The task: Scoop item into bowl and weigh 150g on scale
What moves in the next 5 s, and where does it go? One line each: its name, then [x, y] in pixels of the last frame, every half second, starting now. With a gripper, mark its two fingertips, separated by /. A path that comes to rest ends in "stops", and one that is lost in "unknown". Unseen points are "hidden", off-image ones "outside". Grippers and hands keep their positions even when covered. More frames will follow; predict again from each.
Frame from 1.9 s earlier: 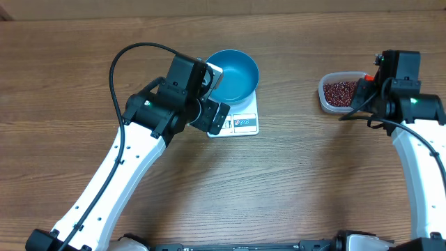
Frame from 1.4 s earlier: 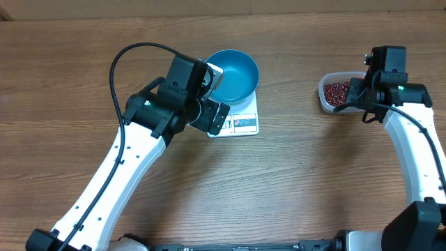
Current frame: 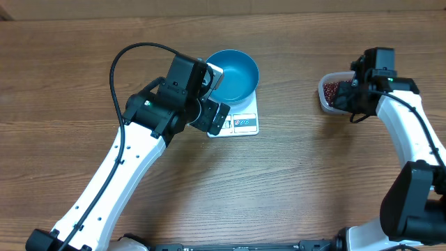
red measuring scoop: hidden [348, 92] [347, 93] [347, 94] [346, 94] [347, 94] [341, 89] [325, 78] [299, 67] [262, 63] [242, 69]
robot's right gripper: [340, 102]/[340, 102] [351, 103]/[351, 103] [346, 106]/[346, 107] [351, 108]/[351, 108] [352, 105]/[352, 105] [359, 107]/[359, 107] [358, 105]/[358, 105] [349, 95]/[349, 95] [311, 84]/[311, 84] [273, 78]/[273, 78] [259, 83]/[259, 83]

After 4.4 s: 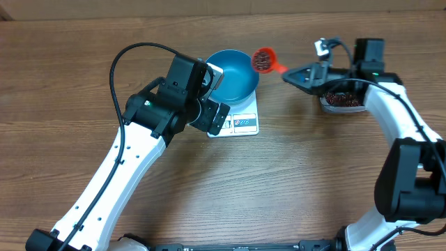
red measuring scoop: [266, 61] [243, 68] [237, 71] [233, 73] [236, 70] [239, 67] [246, 64] [266, 57] hidden hidden [354, 74]
robot's right gripper: [281, 77]/[281, 77] [260, 82]/[260, 82] [260, 84]/[260, 84] [249, 84]/[249, 84] [257, 83]/[257, 83] [261, 79]/[261, 79] [261, 79]/[261, 79] [272, 74]/[272, 74] [343, 84]/[343, 84] [360, 92]/[360, 92] [352, 93]/[354, 93]

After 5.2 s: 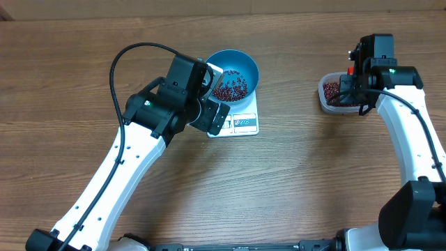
red measuring scoop: [353, 75] [353, 77] hidden hidden hidden hidden hidden [345, 93] [350, 96] [346, 96] [342, 94]
robot's right gripper: [352, 93]/[353, 93] [352, 92]/[353, 92] [352, 90]/[353, 90] [353, 90]/[353, 90] [353, 88]/[353, 88] [356, 89]/[356, 89] [348, 99]/[348, 99] [342, 100]/[342, 100] [354, 110]/[354, 110] [347, 107]/[347, 107] [344, 104]/[344, 104]

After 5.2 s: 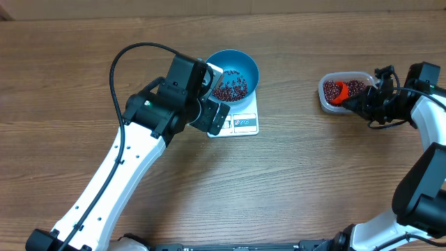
red measuring scoop: [341, 93] [341, 91] [350, 91] [347, 84] [323, 79] [292, 73] [262, 66] [240, 64] [237, 63] [254, 53] hidden
robot's right gripper: [343, 104]/[343, 104] [348, 102]/[348, 102] [357, 102]/[357, 102] [355, 96]/[355, 96] [330, 93]/[330, 93] [297, 75]/[297, 75] [265, 71]/[265, 71] [255, 78]/[255, 78] [253, 80]/[253, 80] [271, 70]/[271, 70] [331, 79]/[331, 79]

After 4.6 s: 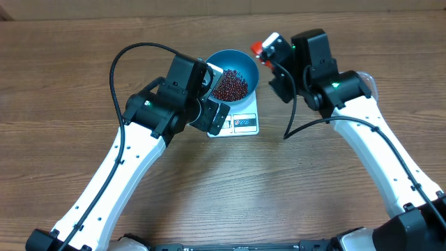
red measuring scoop: [261, 52] hidden hidden hidden hidden [339, 96] [338, 96] [340, 94] [345, 91] [344, 87] [336, 80]
robot's right gripper: [279, 73]/[279, 73] [342, 82]/[342, 82] [358, 95]/[358, 95] [346, 108]/[346, 108] [333, 106]/[333, 106] [343, 109]/[343, 109] [335, 108]/[335, 108] [341, 106]/[341, 106] [353, 104]/[353, 104] [354, 102]/[354, 102] [349, 95]/[349, 95]

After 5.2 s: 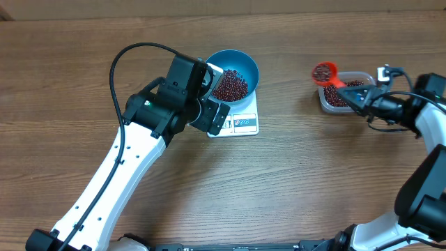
red measuring scoop: [328, 75] [282, 58] [248, 56] [238, 60] [238, 59] [239, 59] hidden hidden hidden hidden hidden
robot's right gripper: [337, 92]/[337, 92] [296, 75]/[296, 75] [260, 72]/[260, 72] [248, 81]/[248, 81] [250, 80]/[250, 80] [257, 73]/[257, 73] [269, 69]/[269, 69] [312, 85]/[312, 85] [354, 97]/[354, 97] [359, 99]/[359, 99] [355, 108]/[355, 108]

